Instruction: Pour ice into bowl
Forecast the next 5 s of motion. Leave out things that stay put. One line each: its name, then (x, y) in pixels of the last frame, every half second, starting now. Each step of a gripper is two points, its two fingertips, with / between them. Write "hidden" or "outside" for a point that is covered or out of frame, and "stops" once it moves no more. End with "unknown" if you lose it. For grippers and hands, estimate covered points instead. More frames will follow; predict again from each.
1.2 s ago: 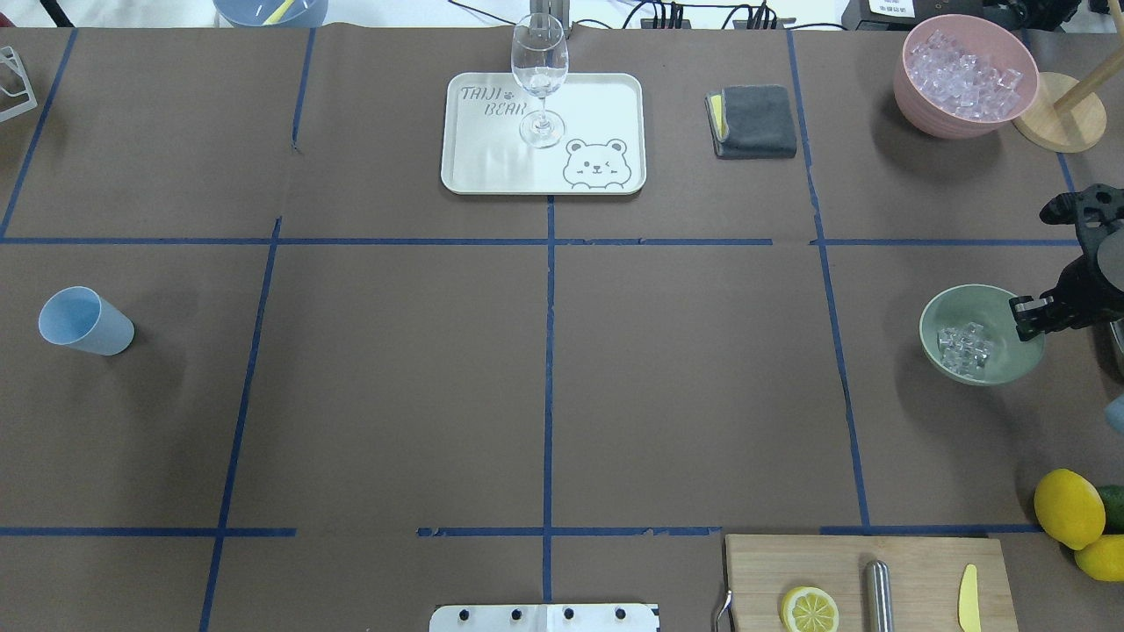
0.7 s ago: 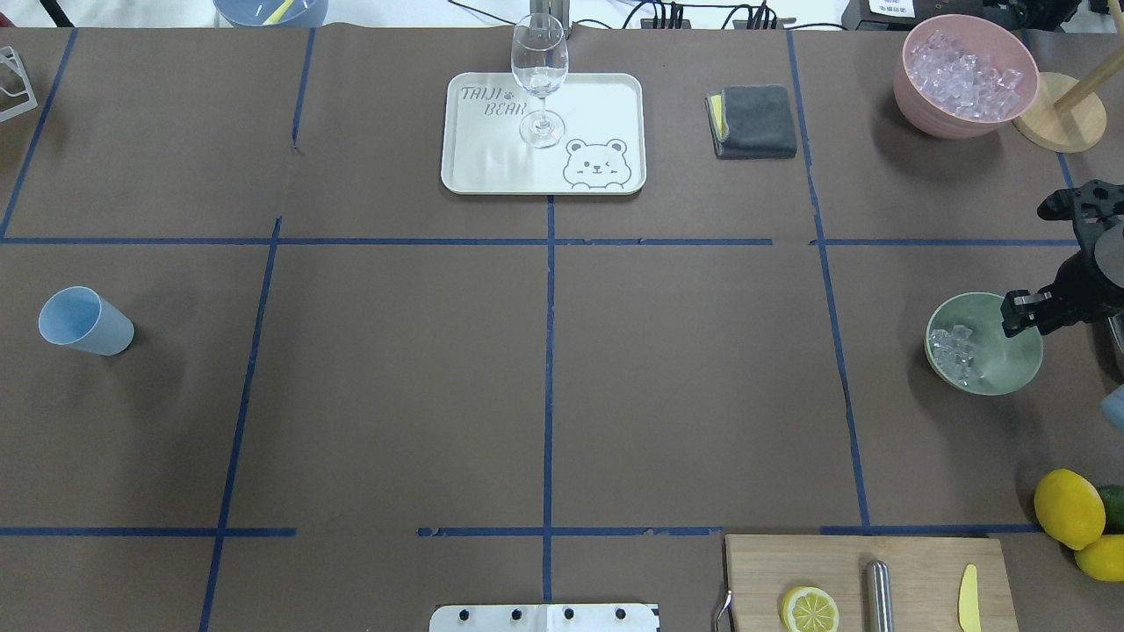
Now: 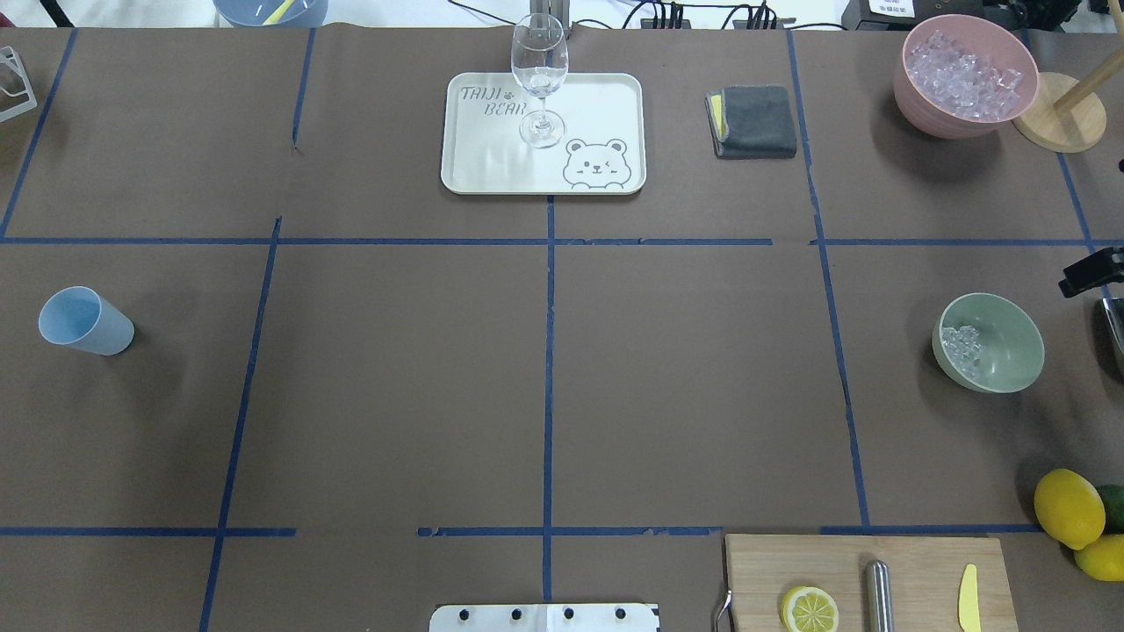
robot's right gripper: (1065, 290)/outside outside outside outside outside outside outside outside outside stops

